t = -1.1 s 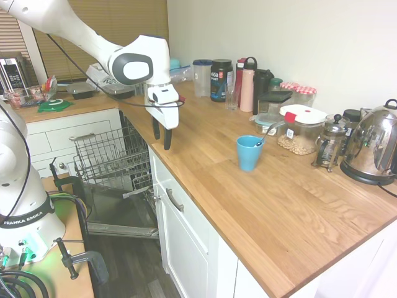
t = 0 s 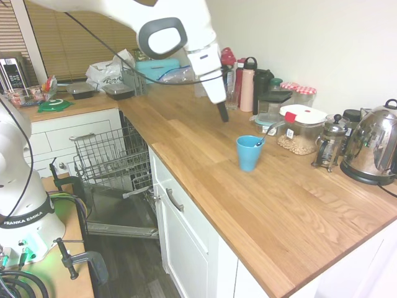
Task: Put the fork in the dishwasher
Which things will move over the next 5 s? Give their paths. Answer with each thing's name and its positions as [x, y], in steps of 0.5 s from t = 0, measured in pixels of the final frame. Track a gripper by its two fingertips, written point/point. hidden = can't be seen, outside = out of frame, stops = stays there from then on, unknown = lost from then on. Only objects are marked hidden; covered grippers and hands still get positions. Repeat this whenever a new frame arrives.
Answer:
metal fork with white handle: [264, 138] [264, 138] [264, 138] [264, 138] [264, 138] [263, 139] [262, 139] [260, 139] [250, 131] [222, 109] [165, 101]
blue plastic mug: [249, 153] [249, 153] [249, 153] [249, 153] [249, 153] [249, 153] [249, 153] [249, 153] [246, 153] [241, 154] [241, 154]
gripper: [223, 119]/[219, 106] [275, 126]/[275, 110] [273, 135]/[273, 119] [277, 139]/[277, 123] [279, 141]/[279, 125] [280, 138]/[279, 129] [281, 135]/[281, 131] [281, 132]/[281, 132] [269, 119]/[269, 119] [245, 83]/[245, 83] [179, 91]/[179, 91]

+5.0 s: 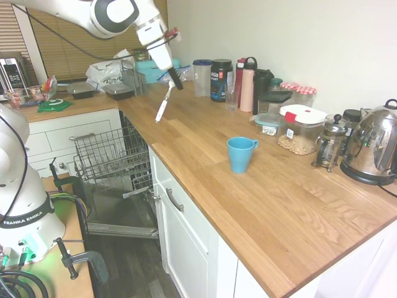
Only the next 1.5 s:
metal fork with white handle: [165, 101] [145, 115] [126, 128] [110, 139]
gripper: [179, 91]/[179, 91] [131, 110]/[131, 110] [123, 127]/[123, 127] [125, 135]/[125, 135]

